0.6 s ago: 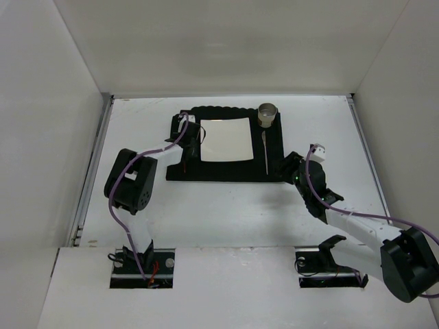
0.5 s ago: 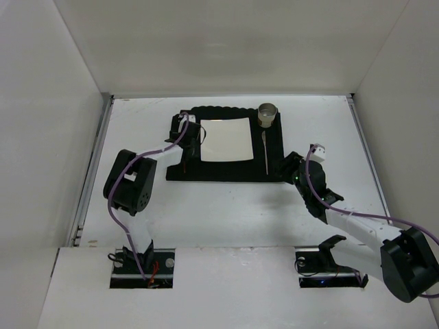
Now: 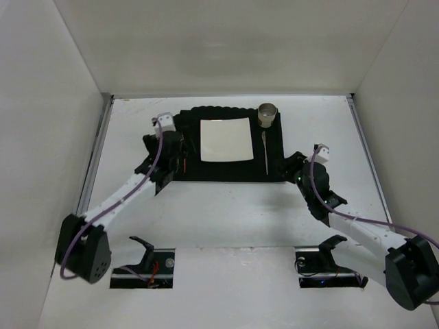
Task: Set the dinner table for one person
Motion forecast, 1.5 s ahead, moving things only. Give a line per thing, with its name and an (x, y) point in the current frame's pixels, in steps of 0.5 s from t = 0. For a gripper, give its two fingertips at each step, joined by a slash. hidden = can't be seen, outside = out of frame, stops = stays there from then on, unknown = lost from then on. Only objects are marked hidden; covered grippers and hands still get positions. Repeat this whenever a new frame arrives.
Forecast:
left gripper: (178, 133)/(191, 151) (122, 168)/(146, 182) (127, 167)/(151, 180) (130, 167)/(154, 180)
right gripper: (280, 171)/(294, 155) (300, 170)/(322, 160) stops

